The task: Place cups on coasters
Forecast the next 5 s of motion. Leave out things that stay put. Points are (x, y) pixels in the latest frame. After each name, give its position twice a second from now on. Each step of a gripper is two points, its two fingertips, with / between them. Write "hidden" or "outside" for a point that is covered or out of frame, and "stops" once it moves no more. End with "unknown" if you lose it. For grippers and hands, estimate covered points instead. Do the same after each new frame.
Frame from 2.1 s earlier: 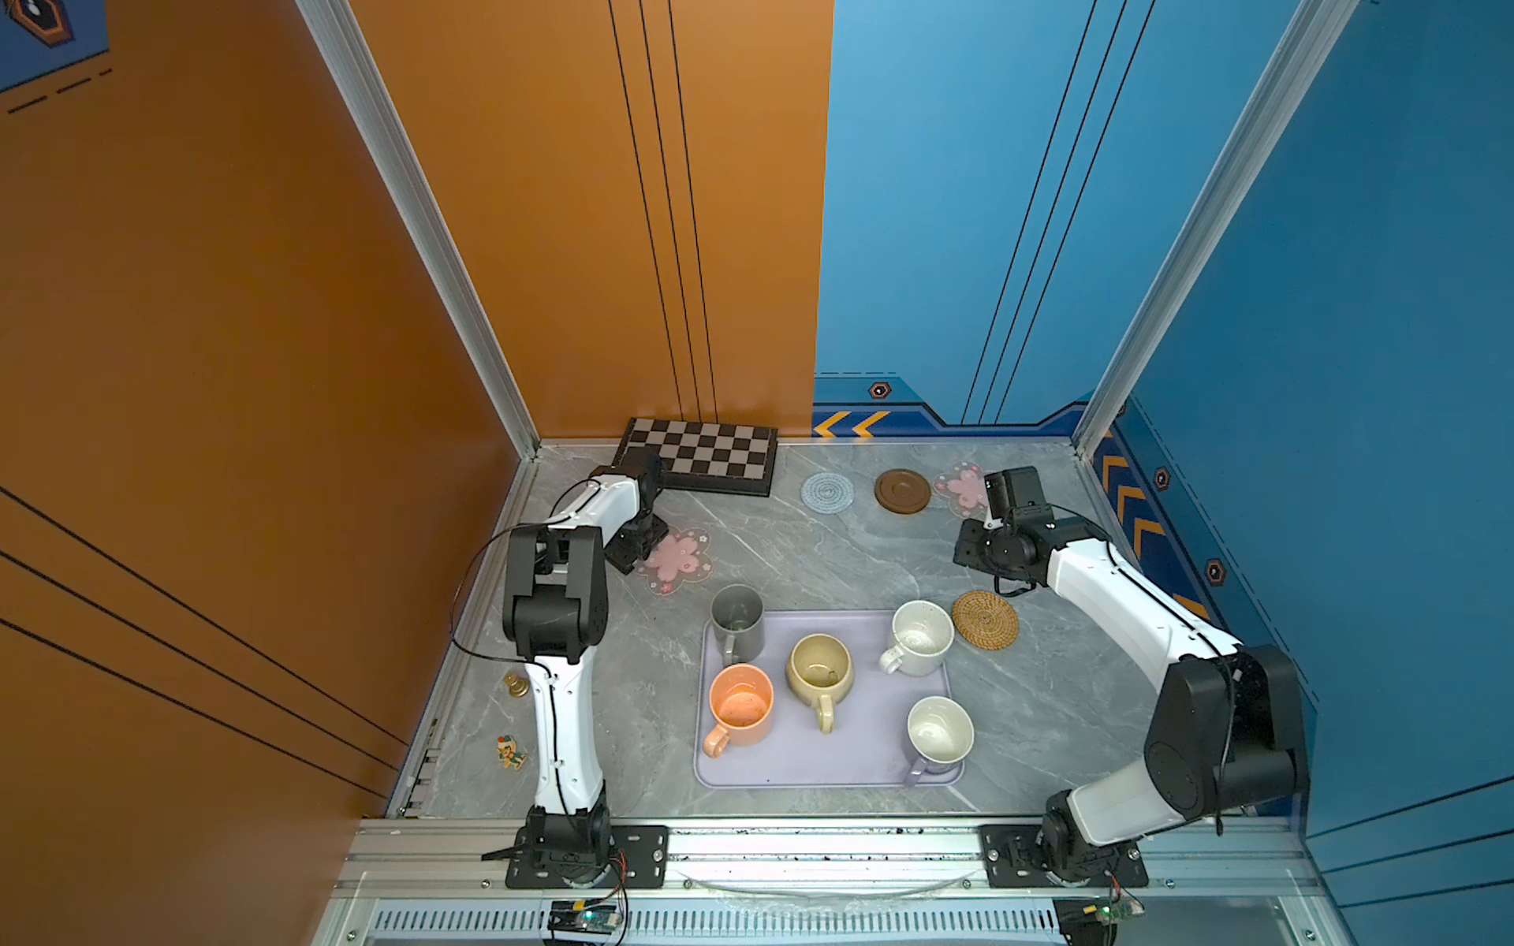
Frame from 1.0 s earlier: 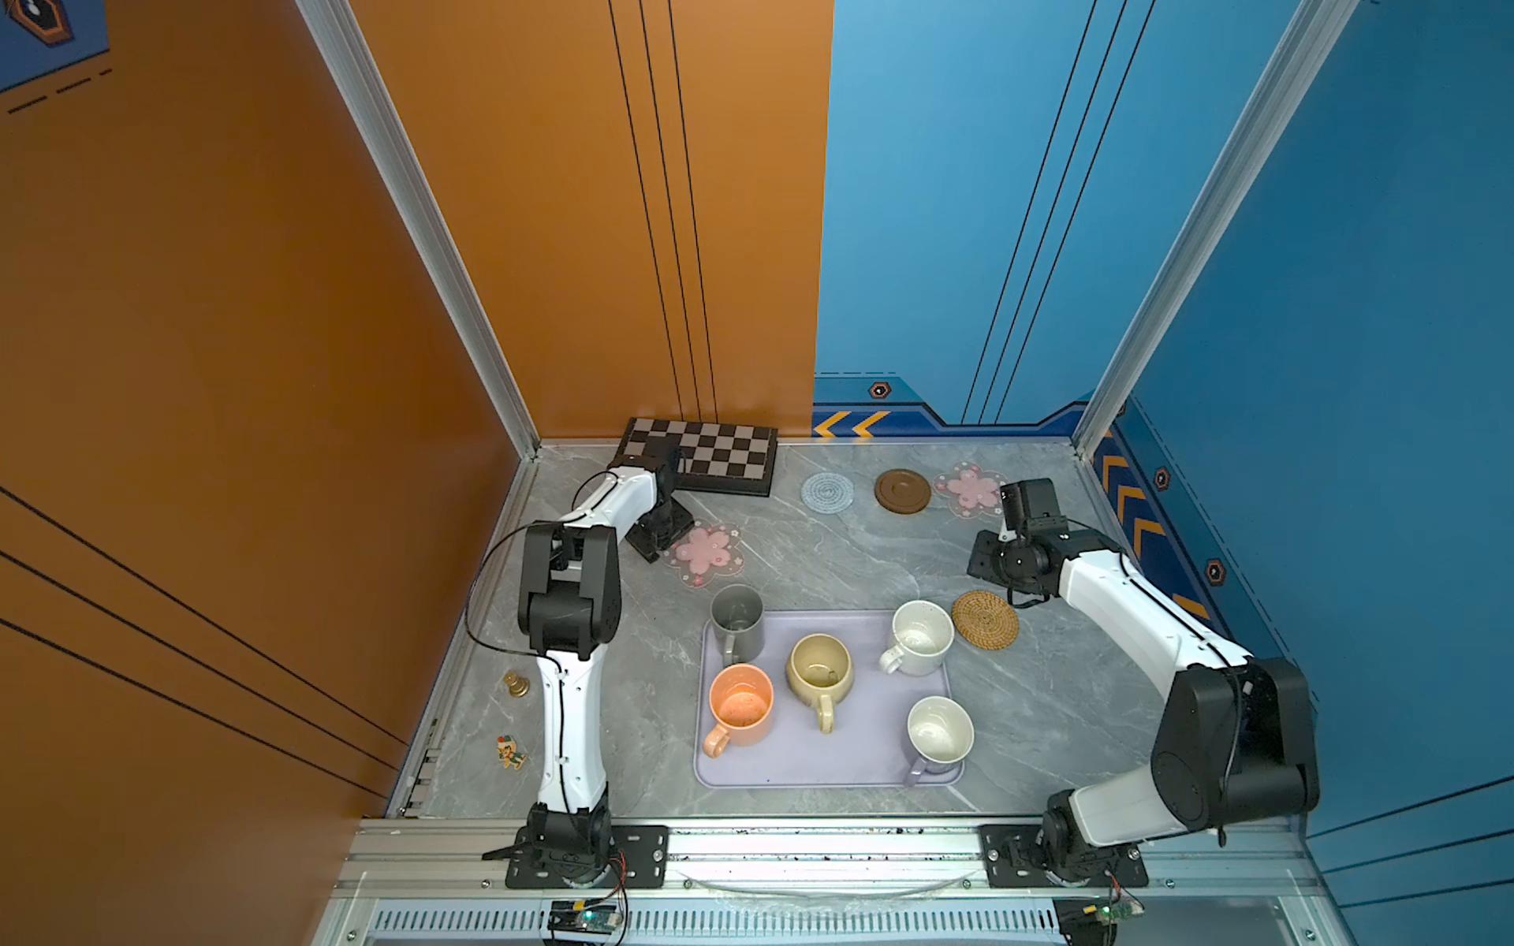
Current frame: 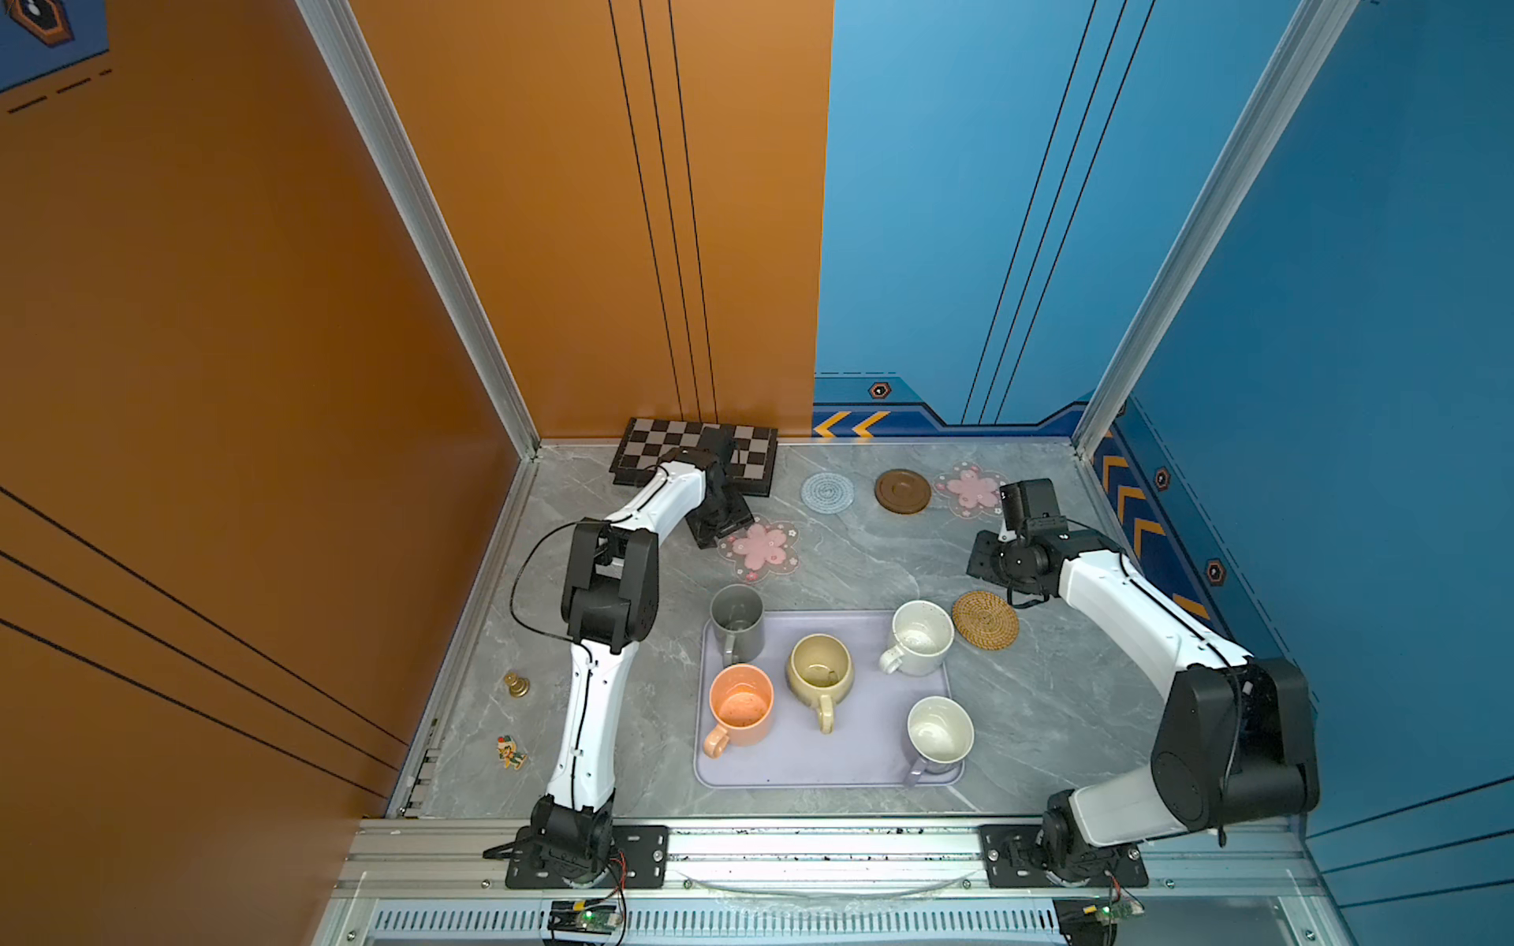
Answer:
pink flower coaster: (759, 549) (807, 550) (837, 554) (838, 556) (842, 558) (842, 558) (846, 558) (870, 553) stops
robot's left gripper: (719, 544)/(747, 529) (772, 543)/(800, 529) (797, 546)/(824, 531) (689, 509)/(719, 488) (660, 546)/(694, 526) (651, 546)/(684, 526) (648, 548)/(681, 528) stops
robot's right gripper: (972, 560)/(1000, 570) (968, 561)/(996, 571) (889, 532)/(915, 537) (833, 541)/(859, 542) (801, 551)/(828, 546) (802, 565)/(829, 555) (812, 562)/(840, 551) (840, 555)/(868, 549) (855, 563)/(884, 560) (849, 535)/(879, 532) (842, 526)/(873, 524)

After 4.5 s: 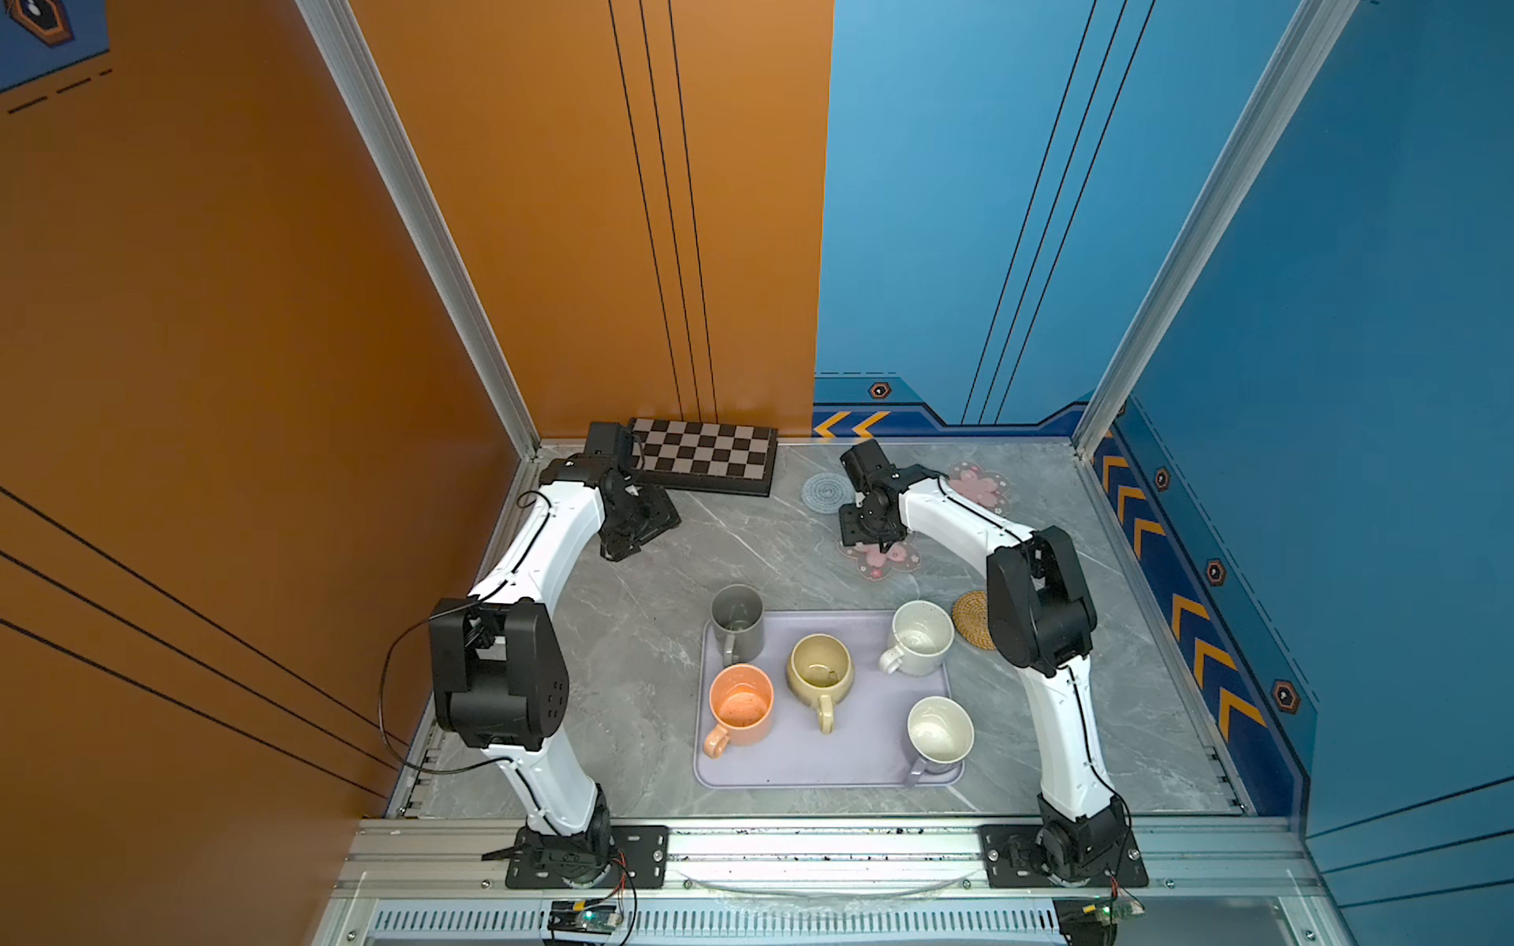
pink flower coaster: (880, 551) (880, 550) (880, 549) (880, 549) (880, 551) (896, 559) (916, 568) (927, 574) stops
robot's right gripper: (849, 535)/(879, 533) (842, 526)/(873, 525) (845, 520)/(876, 518) (851, 518)/(882, 517) (854, 523)/(886, 522) (870, 535)/(902, 536) (904, 541)/(935, 544) (906, 551)/(939, 553) (900, 556)/(935, 557) (888, 587)/(922, 586) (885, 588)/(919, 587)

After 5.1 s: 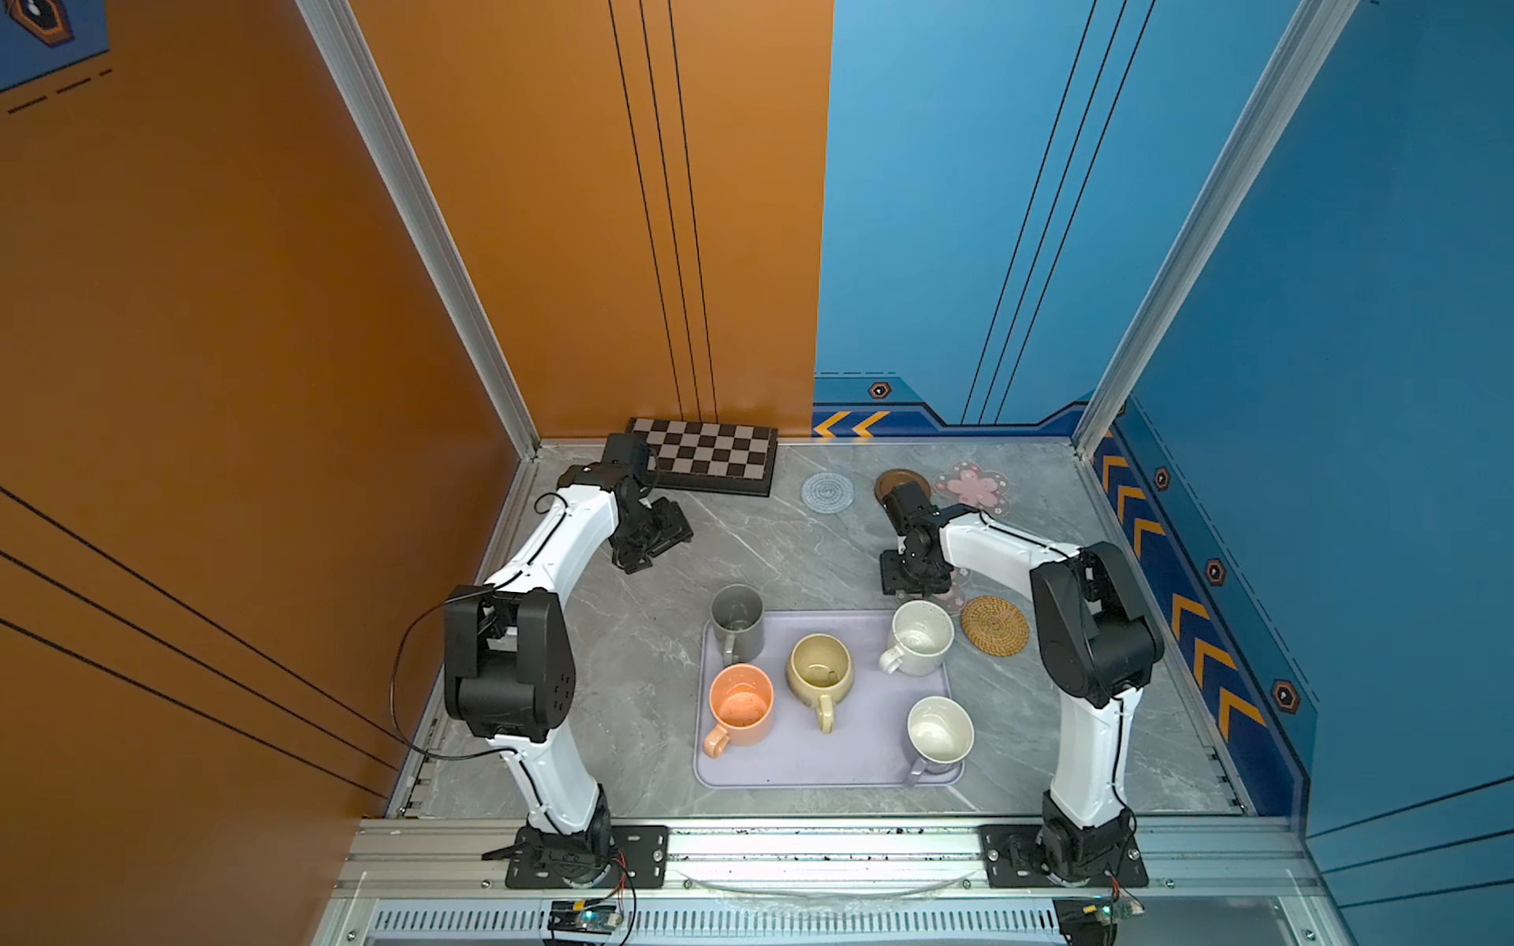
pink flower coaster: (934, 577) (951, 574) (968, 570) (984, 568) stops
round woven coaster: (993, 627) (997, 627) (1000, 627) (1003, 627) (1004, 628) (1005, 629) (1005, 629) (1004, 629) (995, 629) (978, 625) (960, 614)
robot's right gripper: (890, 587)/(922, 587) (913, 580)/(945, 579) (941, 570)/(974, 572) (962, 575)/(995, 579) (964, 575)/(997, 579) (971, 562)/(1007, 567) (997, 607)/(1026, 614) (998, 638)/(1022, 643) (985, 640)/(1007, 644) (958, 632)/(976, 634) (935, 611)/(953, 612)

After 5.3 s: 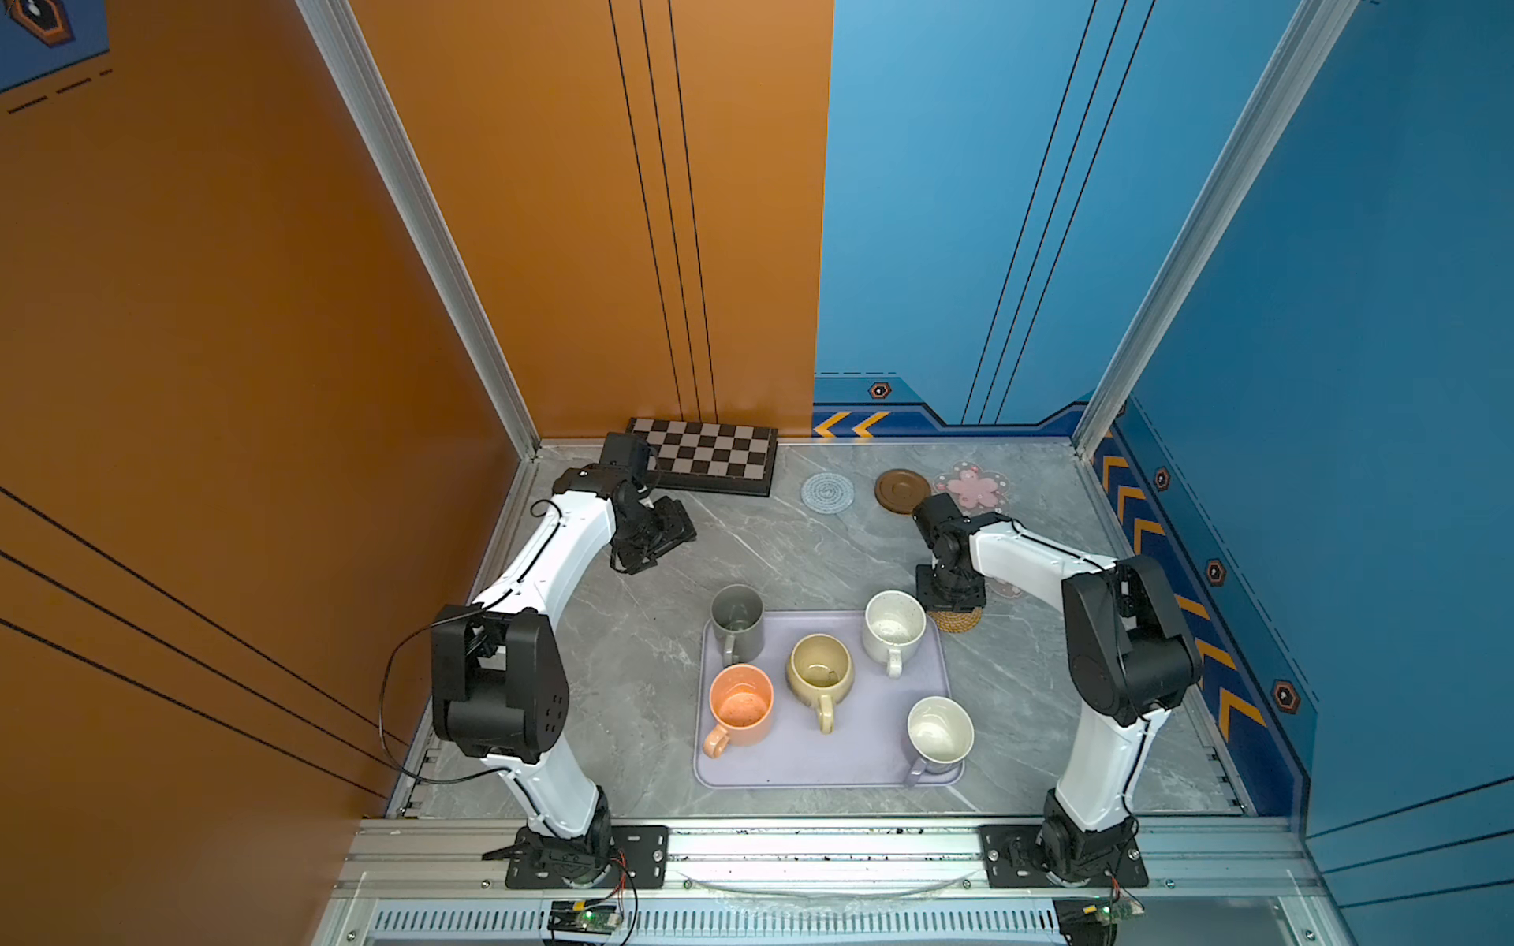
round woven coaster: (953, 605) (939, 594) (909, 573) (875, 556) stops
robot's left gripper: (660, 560)/(695, 538) (664, 560)/(699, 538) (677, 559)/(712, 539) (718, 539)/(752, 522) (764, 525)/(797, 512) (835, 539)/(858, 532) (861, 546)/(883, 540) stops
robot's right gripper: (932, 607)/(949, 608) (919, 592)/(935, 594) (892, 571)/(907, 573) (848, 554)/(863, 555) (898, 547)/(919, 551) (982, 557)/(997, 561) (983, 562)/(998, 565) (981, 565)/(1002, 568) (999, 513)/(1023, 521) (996, 527)/(1021, 536) (993, 524)/(1020, 535)

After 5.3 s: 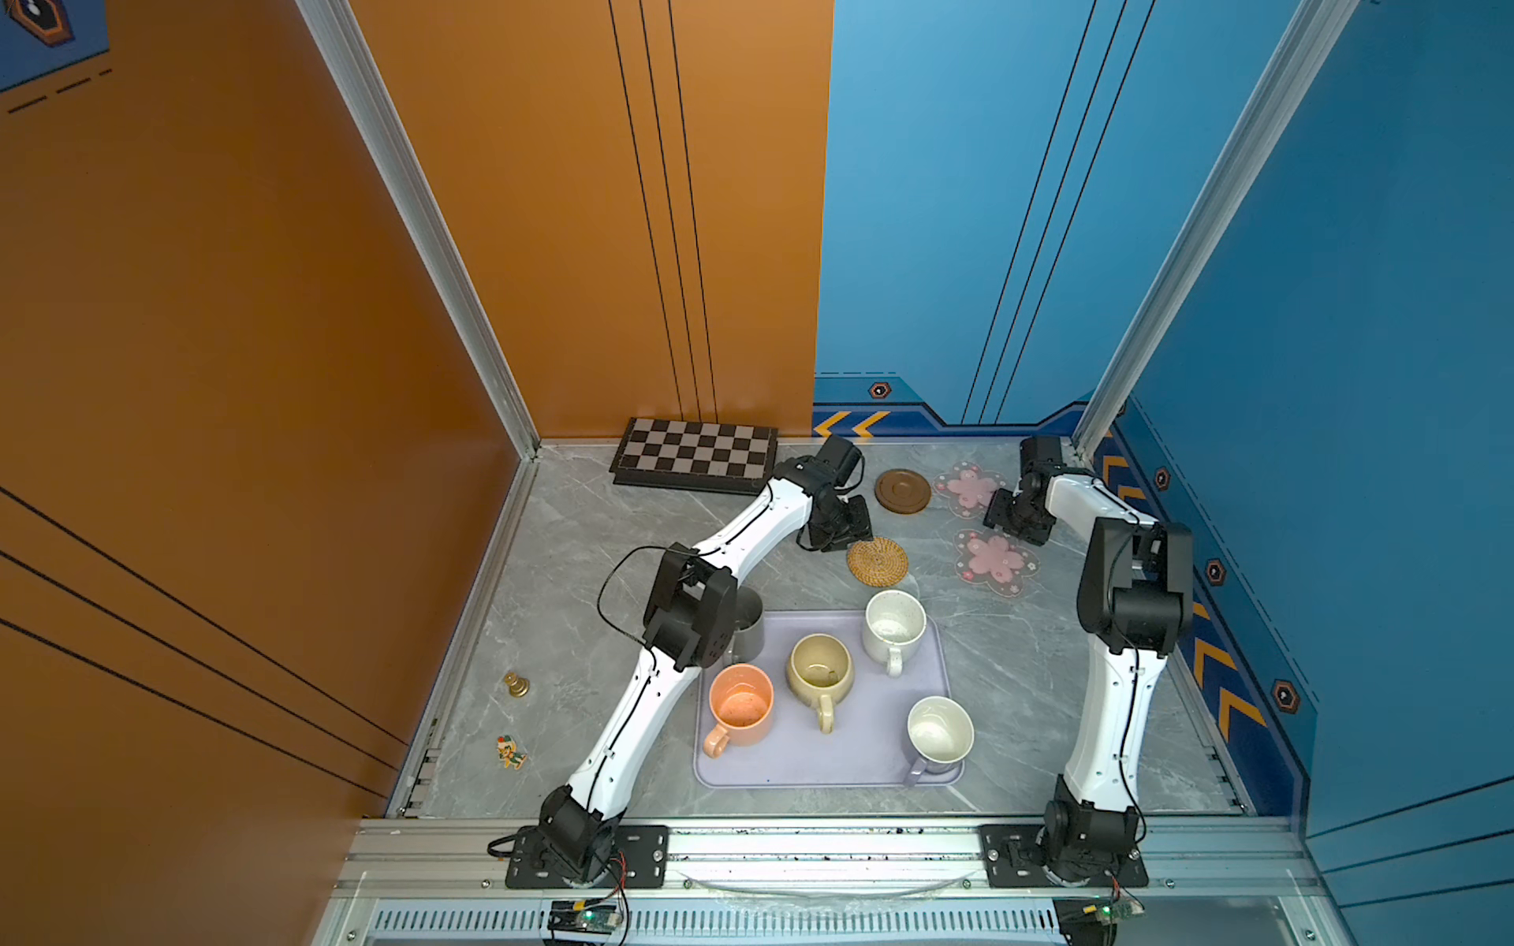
pink flower coaster: (993, 561) (987, 563) (989, 567) (991, 571) (991, 572) (991, 572) (991, 572) (983, 568) (975, 565) (966, 562) (958, 561)
robot's left gripper: (849, 545)/(872, 537) (846, 551)/(869, 543) (845, 549)/(869, 541) (858, 556)/(881, 550) (872, 563)/(893, 557) (871, 569)/(890, 563) (869, 568)/(888, 561) (869, 568)/(887, 561) (867, 567)/(885, 560) (858, 562)/(876, 555) (849, 563)/(867, 556)
robot's right gripper: (989, 522)/(1019, 534) (966, 524)/(997, 531) (972, 531)/(1003, 538) (987, 501)/(1022, 510) (998, 556)/(1030, 565) (998, 564)/(1030, 574) (1017, 574)/(1048, 587) (995, 571)/(1025, 583) (983, 564)/(1012, 575) (977, 561)/(1006, 572) (963, 564)/(993, 570)

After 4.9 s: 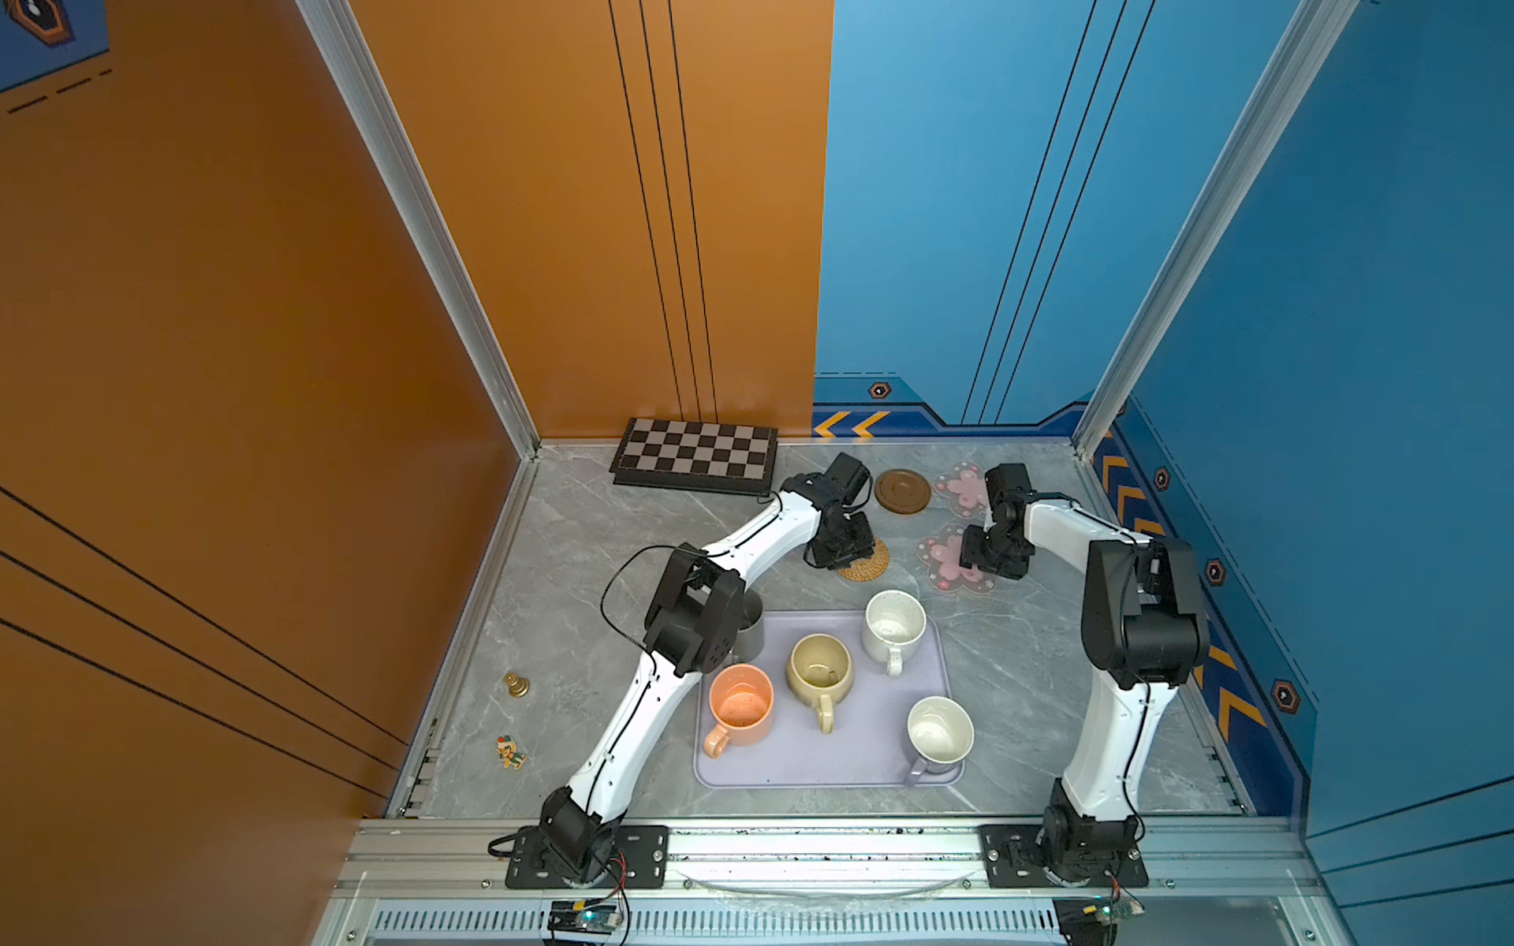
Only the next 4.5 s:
robot's right gripper: (964, 563)/(994, 571) (962, 564)/(992, 568) (959, 564)/(990, 567) (954, 515)/(986, 521) (950, 528)/(980, 534) (945, 530)/(976, 535) (939, 531)/(969, 536) (940, 529)/(970, 535) (951, 497)/(982, 506) (959, 527)/(992, 536)

